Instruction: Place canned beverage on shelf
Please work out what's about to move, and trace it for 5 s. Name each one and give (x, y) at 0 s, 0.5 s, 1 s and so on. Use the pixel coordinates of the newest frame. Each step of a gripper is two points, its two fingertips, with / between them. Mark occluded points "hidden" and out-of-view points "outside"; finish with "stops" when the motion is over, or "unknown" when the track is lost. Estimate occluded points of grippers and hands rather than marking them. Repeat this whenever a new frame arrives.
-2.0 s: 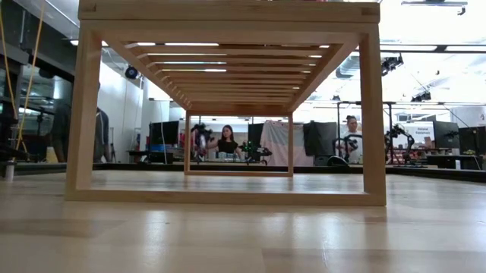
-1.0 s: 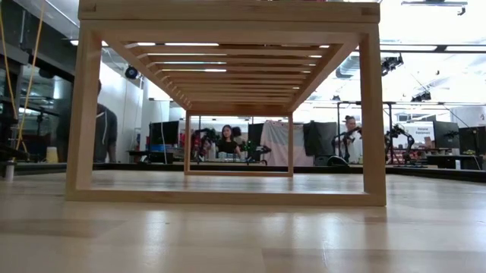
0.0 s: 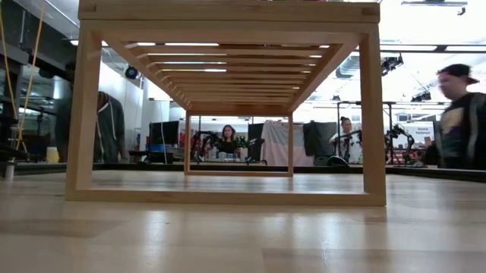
silver beverage can: hidden hidden hidden hidden (484, 72) (455, 63) (424, 55) (418, 55) (410, 56) (399, 57) (392, 41)
right gripper: outside outside outside outside outside outside (420, 2)/(399, 9) (410, 5)/(397, 10) (404, 9)/(391, 12) (401, 14)/(384, 15) outside

